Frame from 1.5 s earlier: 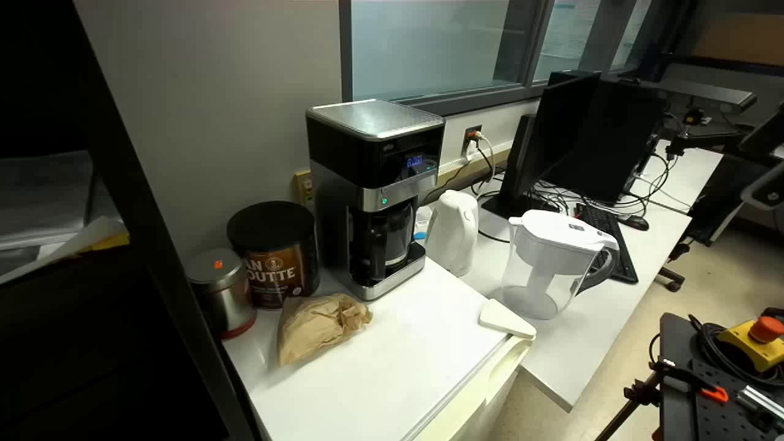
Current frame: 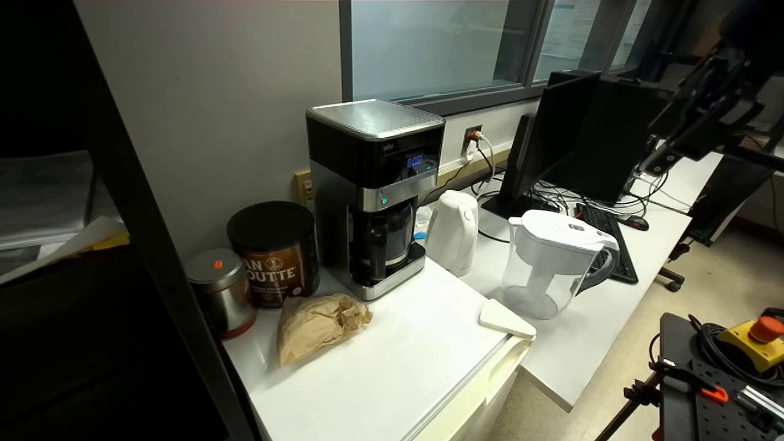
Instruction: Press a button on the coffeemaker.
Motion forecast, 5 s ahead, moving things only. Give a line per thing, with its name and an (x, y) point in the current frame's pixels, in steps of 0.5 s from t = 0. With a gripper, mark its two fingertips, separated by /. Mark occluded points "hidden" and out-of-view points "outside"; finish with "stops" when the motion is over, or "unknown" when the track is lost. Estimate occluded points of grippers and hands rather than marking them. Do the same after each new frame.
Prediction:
black robot gripper: (641, 168)/(650, 173) (588, 157)/(597, 161) (539, 148)/(546, 152) (508, 157)/(515, 160) (477, 166)/(484, 168) (457, 170)/(462, 172) (440, 172)/(445, 175) (436, 174)/(441, 177) (434, 176)/(439, 179) (459, 174)/(465, 177) (497, 190)/(504, 194)

